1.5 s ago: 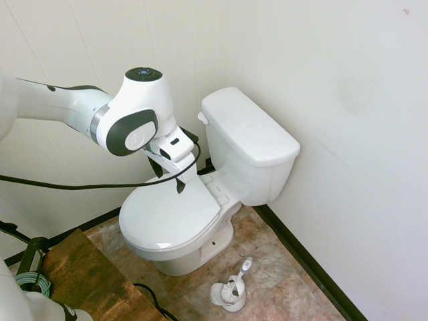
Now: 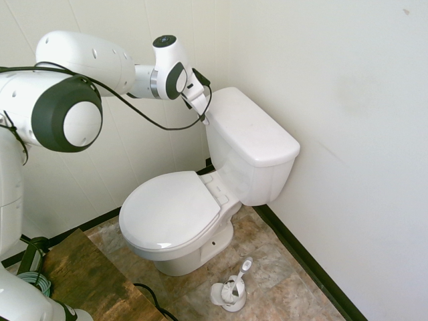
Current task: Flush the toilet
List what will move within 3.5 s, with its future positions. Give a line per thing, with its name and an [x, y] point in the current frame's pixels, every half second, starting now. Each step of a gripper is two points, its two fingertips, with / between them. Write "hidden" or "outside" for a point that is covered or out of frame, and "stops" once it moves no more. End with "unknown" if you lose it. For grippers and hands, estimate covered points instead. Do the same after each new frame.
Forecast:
robot gripper: [190, 109]/[202, 122] [197, 109]/[205, 118] [199, 108]/[203, 112] [201, 112]/[202, 112] [200, 117]/[201, 118] [199, 118]/[200, 119] [192, 110]/[193, 111] [184, 102]/[185, 103]

